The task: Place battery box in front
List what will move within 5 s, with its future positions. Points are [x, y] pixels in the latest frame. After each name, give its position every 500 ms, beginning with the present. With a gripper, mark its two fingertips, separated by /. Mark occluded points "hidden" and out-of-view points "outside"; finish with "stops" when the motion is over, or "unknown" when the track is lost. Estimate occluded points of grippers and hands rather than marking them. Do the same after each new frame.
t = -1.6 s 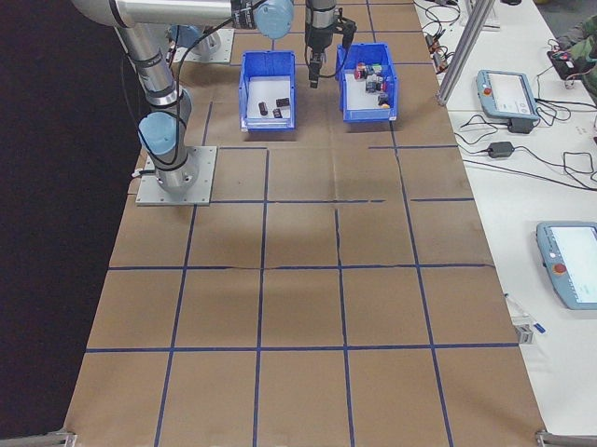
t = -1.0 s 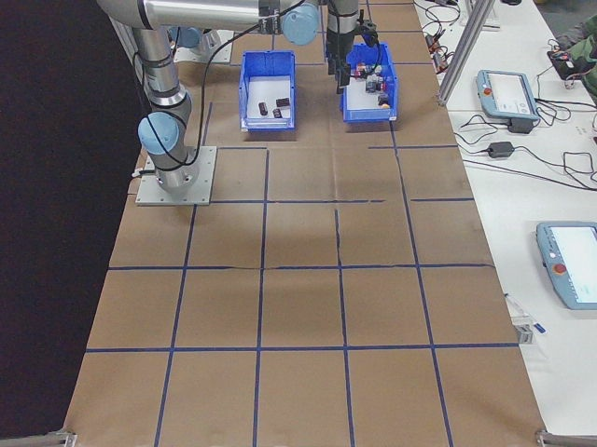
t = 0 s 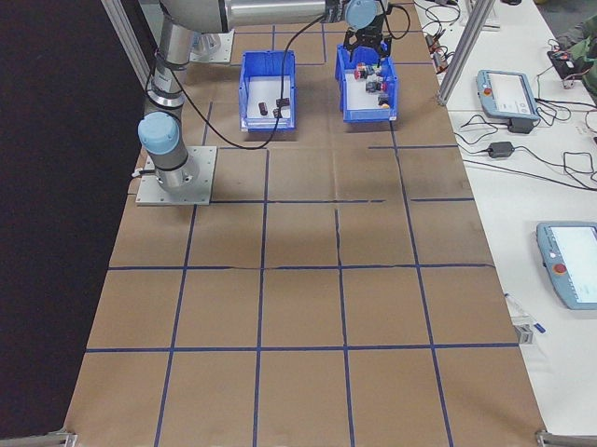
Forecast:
blue bin with dark batteries: [268, 90] [268, 90] [268, 90] [268, 90] [267, 90] [266, 90] [265, 90] [271, 86] [285, 77] [299, 69] [327, 76]
blue bin with colored push buttons: [367, 82] [367, 82] [367, 82] [367, 82] [369, 84] [380, 92] [391, 100] [390, 115] [376, 138] [362, 160] [352, 160]
right gripper: [381, 63]/[351, 59] [371, 61]/[342, 60] [361, 59]/[334, 61] [355, 66]/[334, 68] [353, 74]/[339, 75] [361, 81]/[350, 82] [368, 88]/[361, 89] [365, 101]/[359, 102] [349, 122]/[343, 123] [333, 142]/[327, 142] [323, 142]/[317, 142]
left gripper: outside outside [253, 41]/[275, 46] [240, 50]/[265, 52] [228, 60]/[254, 60] [229, 69]/[250, 68] [231, 77]/[246, 76] [238, 77]/[249, 76] [253, 67]/[262, 66] [269, 57]/[275, 57] [297, 65]/[303, 65]

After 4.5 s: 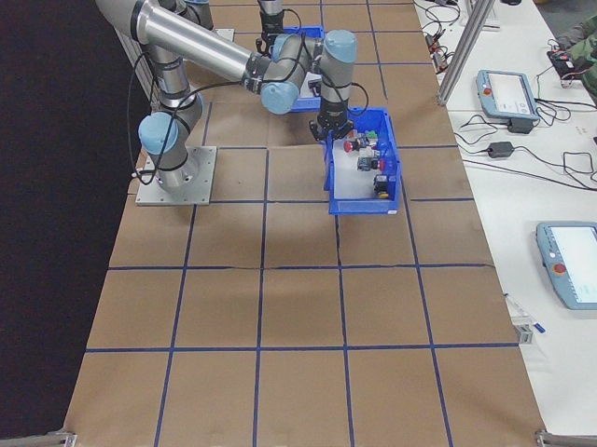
blue bin with dark batteries: [298, 69] [327, 76] [355, 83] [376, 89] stops
blue bin with colored push buttons: [362, 160] [352, 160] [343, 160] [336, 159] [336, 159] [324, 159] [310, 159] [298, 144] [295, 120] [294, 97] [293, 98]
right gripper: [333, 142]/[327, 142] [323, 142]/[317, 142] [314, 142]/[307, 142] [307, 142]/[300, 142] [307, 142]/[300, 142] [297, 141]/[290, 141] [285, 139]/[279, 139] [272, 125]/[266, 125] [271, 103]/[264, 103] [270, 81]/[263, 82] [275, 79]/[262, 80]
left gripper: [268, 57]/[274, 57] [296, 65]/[302, 65] [325, 73]/[331, 73] [345, 80]/[353, 79] [346, 82]/[360, 80] [339, 47]/[357, 43] [331, 10]/[354, 4] outside outside outside outside

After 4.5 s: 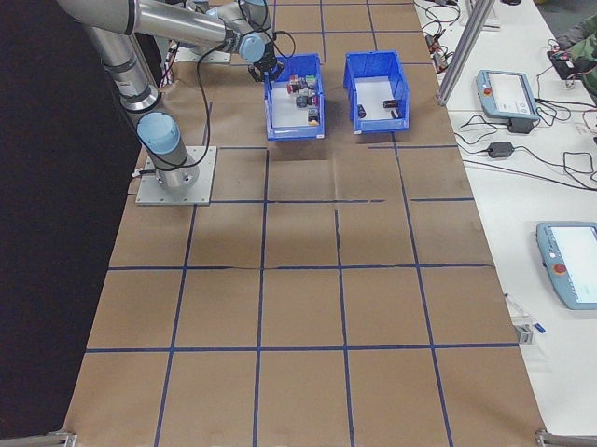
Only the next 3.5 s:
right gripper: [270, 81]/[263, 82] [274, 79]/[262, 80] [279, 77]/[260, 79] [288, 77]/[266, 77] [308, 83]/[290, 76] [325, 88]/[311, 76] [322, 88]/[314, 77] [318, 88]/[317, 78]

